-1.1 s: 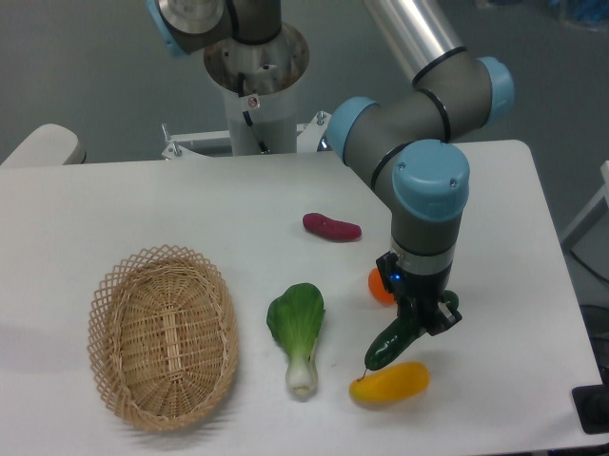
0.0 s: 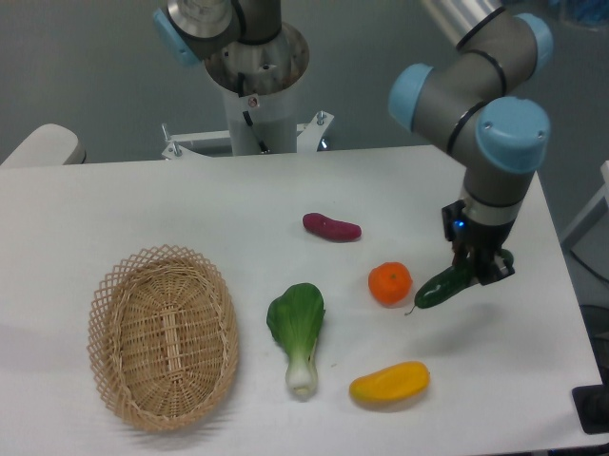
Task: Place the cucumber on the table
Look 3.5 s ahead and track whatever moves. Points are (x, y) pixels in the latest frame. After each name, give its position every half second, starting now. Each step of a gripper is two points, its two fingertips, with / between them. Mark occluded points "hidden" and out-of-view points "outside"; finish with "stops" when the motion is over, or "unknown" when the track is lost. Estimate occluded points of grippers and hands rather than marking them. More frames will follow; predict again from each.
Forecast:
green cucumber: (463, 277) (486, 261) (481, 262) (474, 261) (467, 259) stops
gripper: (467, 276)/(462, 270) (494, 260)/(491, 254) (487, 264)/(486, 258) (473, 253)/(472, 247) (471, 259)/(468, 244) (484, 275)/(473, 231) (468, 305)/(438, 260) (427, 335)/(379, 299)

